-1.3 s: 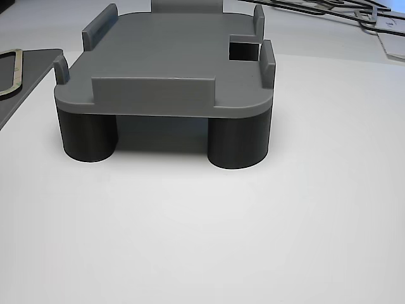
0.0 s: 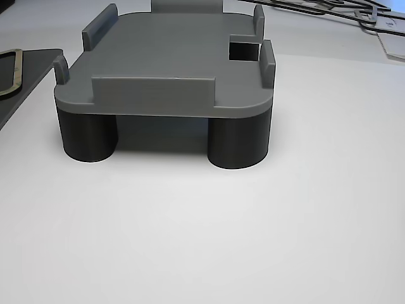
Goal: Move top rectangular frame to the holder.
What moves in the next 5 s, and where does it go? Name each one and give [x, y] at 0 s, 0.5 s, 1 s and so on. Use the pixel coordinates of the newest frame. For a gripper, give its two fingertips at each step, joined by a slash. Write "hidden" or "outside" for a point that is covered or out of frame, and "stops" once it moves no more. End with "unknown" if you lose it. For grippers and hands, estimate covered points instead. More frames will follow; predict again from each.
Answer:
black robot gripper: outside outside outside outside outside [0, 51]/[28, 12] [0, 58]/[13, 41] [0, 62]/[3, 58] outside outside outside

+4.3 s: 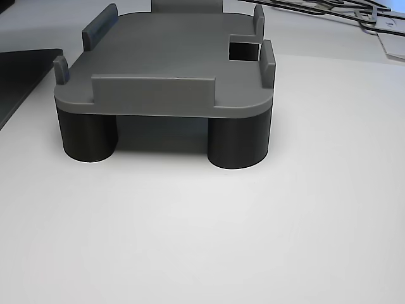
rectangular frame with beige tape: hidden hidden hidden [180, 10] [178, 15] [177, 21] [175, 27] [175, 34] [174, 42] [173, 48] [173, 48]
black robot gripper: outside outside outside [83, 29]/[98, 25] [79, 36]/[95, 31] [76, 42]/[92, 38] [72, 46]/[91, 41] [67, 38]/[100, 33] [63, 31]/[109, 25] [59, 25]/[116, 18] outside

